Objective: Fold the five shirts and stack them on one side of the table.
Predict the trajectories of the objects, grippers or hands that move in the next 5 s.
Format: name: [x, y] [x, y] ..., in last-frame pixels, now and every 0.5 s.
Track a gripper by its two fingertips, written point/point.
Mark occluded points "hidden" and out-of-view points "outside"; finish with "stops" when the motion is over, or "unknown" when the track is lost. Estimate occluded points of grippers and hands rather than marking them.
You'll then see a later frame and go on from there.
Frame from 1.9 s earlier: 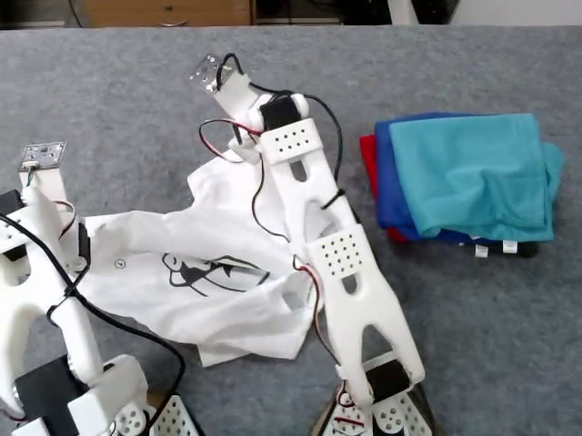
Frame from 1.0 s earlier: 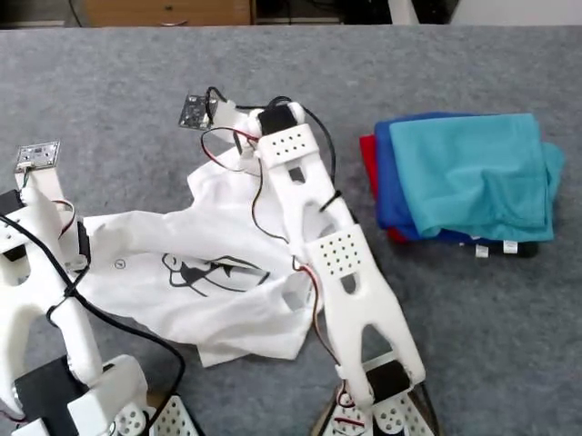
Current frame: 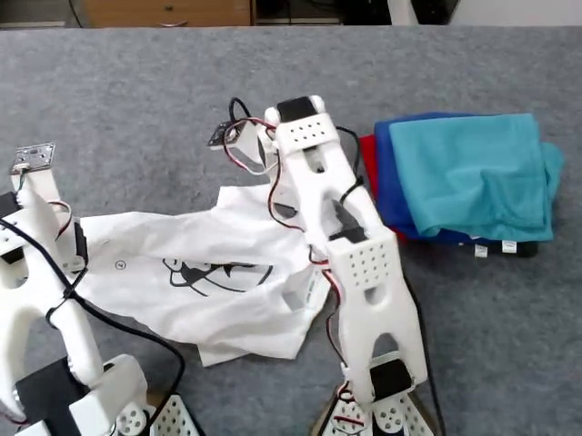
white printed T-shirt: [214, 265] [215, 264] [215, 264] [215, 264] [215, 263] [185, 182] [232, 127] [273, 262] [202, 198] [197, 184] [205, 181]
left gripper: [79, 267]/[74, 269] [79, 267]/[74, 269] [79, 267]/[74, 269] [79, 267]/[74, 269] [79, 267]/[74, 269] [15, 166]/[12, 169] outside [4, 285]/[0, 290] [15, 165]/[9, 169] [33, 116]/[27, 119] [57, 117]/[52, 120]
right gripper: [289, 216]/[296, 211] [287, 200]/[303, 189] [284, 199]/[304, 187] [287, 201]/[303, 192] [291, 191]/[297, 187] [313, 39]/[322, 36] [467, 0]/[502, 0] [480, 18]/[509, 22] [301, 5]/[310, 1] [267, 6]/[276, 2] [267, 19]/[275, 14]

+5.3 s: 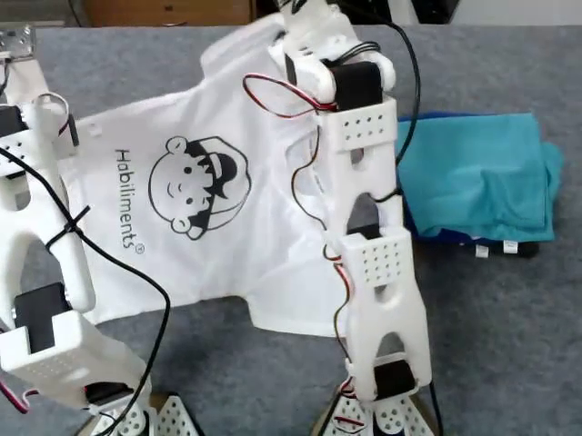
white printed T-shirt: [212, 188] [218, 206] [221, 221] [219, 231] [219, 237] [220, 244] [220, 249] stops
left gripper: [70, 140]/[65, 143] [93, 189]/[87, 191] [106, 228]/[100, 230] [100, 248]/[94, 250] [97, 267]/[92, 269] [97, 293]/[91, 295] [94, 306]/[89, 308] [100, 314]/[94, 316] [102, 316]/[85, 314] [70, 290]/[48, 290] [91, 246]/[68, 249]
right gripper: [279, 36]/[286, 32] [283, 76]/[290, 72] [288, 114]/[296, 110] [297, 153]/[304, 149] [309, 208]/[316, 204] [329, 278]/[335, 274] [338, 312]/[344, 308] [339, 318]/[346, 313] [339, 315]/[355, 302] [346, 291]/[365, 274] [314, 223]/[335, 209]

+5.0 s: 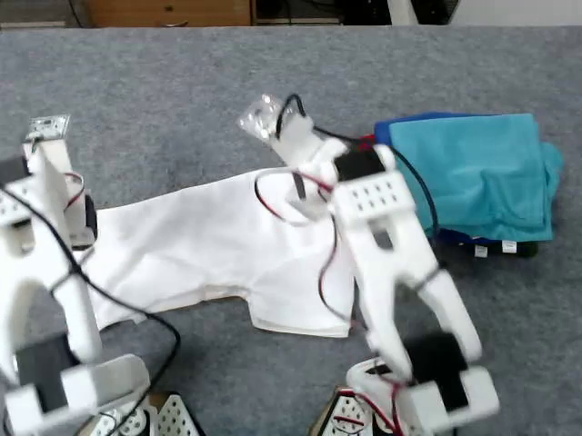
left gripper: [91, 246]/[68, 249] [85, 229]/[69, 235] [77, 215]/[60, 225] [92, 217]/[76, 226] [77, 217]/[69, 222] [69, 210]/[57, 218] [69, 225]/[50, 232] [81, 277]/[61, 281] [68, 290]/[49, 295] stops
right gripper: [314, 223]/[335, 209] [315, 193]/[336, 181] [324, 175]/[346, 166] [330, 177]/[345, 170] [344, 187]/[352, 183] [326, 182]/[340, 174] [303, 203]/[323, 189] [307, 299]/[322, 281] [295, 331]/[307, 310] [288, 331]/[295, 320] [287, 335]/[292, 327]

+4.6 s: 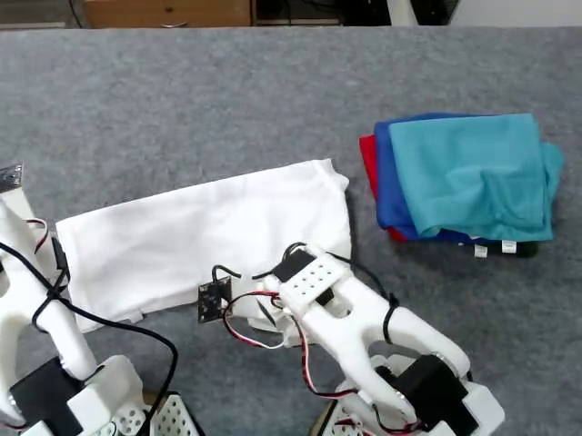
white printed T-shirt: [216, 250] [217, 255] [218, 261] [210, 254] [206, 251] stops
right gripper: [287, 331]/[293, 322] [286, 337]/[291, 329] [286, 342]/[290, 336] [279, 282]/[284, 277] [265, 253]/[269, 248] [269, 238]/[277, 227] [276, 215]/[288, 200] [293, 236]/[306, 219] [286, 275]/[296, 258] [264, 260]/[274, 242] [253, 248]/[265, 229]

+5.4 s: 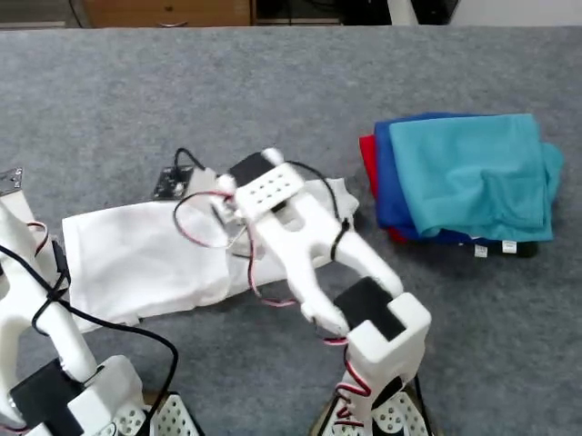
white printed T-shirt: [203, 249] [203, 249] [203, 249] [203, 249] [202, 249] [186, 250] [143, 251] [156, 250] [174, 248] [195, 246] [204, 245]
left gripper: [66, 292]/[47, 298] [63, 288]/[45, 295] [70, 285]/[52, 296] [82, 288]/[64, 300] [86, 293]/[73, 301] [61, 287]/[56, 291] [17, 266]/[11, 270] [59, 249]/[54, 252] [120, 236]/[114, 237] [194, 227]/[188, 226] [226, 223]/[218, 221]
right gripper: [237, 257]/[249, 238] [233, 227]/[246, 208] [244, 198]/[259, 180] [261, 185]/[278, 166] [268, 188]/[285, 169] [268, 189]/[286, 170] [273, 186]/[290, 167] [294, 174]/[312, 155] [336, 158]/[356, 141] [379, 146]/[401, 133] [379, 146]/[401, 133]

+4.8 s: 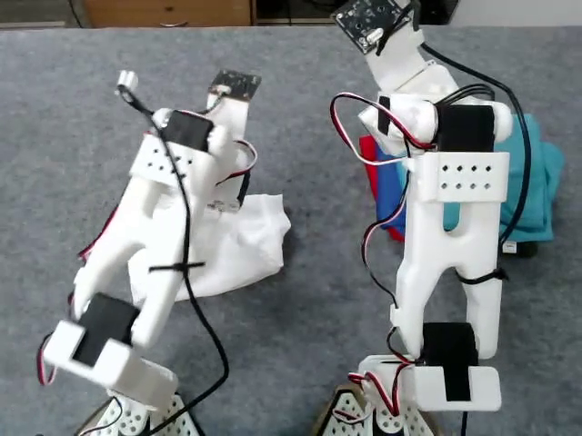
white printed T-shirt: [203, 244] [204, 246] [204, 246] [204, 246] [204, 244] [205, 240] [206, 239] [212, 238] stops
left gripper: [225, 220]/[219, 218] [247, 232]/[229, 225] [152, 209]/[127, 207] outside outside outside outside [22, 275]/[5, 285] [85, 251]/[62, 256] [139, 232]/[115, 232] [143, 251]/[125, 247]
right gripper: [379, 146]/[401, 133] [379, 146]/[401, 133] [363, 151]/[384, 136] [264, 209]/[279, 190] [201, 233]/[212, 215] [246, 181]/[260, 167] [253, 178]/[269, 166] [262, 195]/[276, 184] [259, 198]/[275, 185] [249, 214]/[267, 198] [265, 274]/[279, 257]

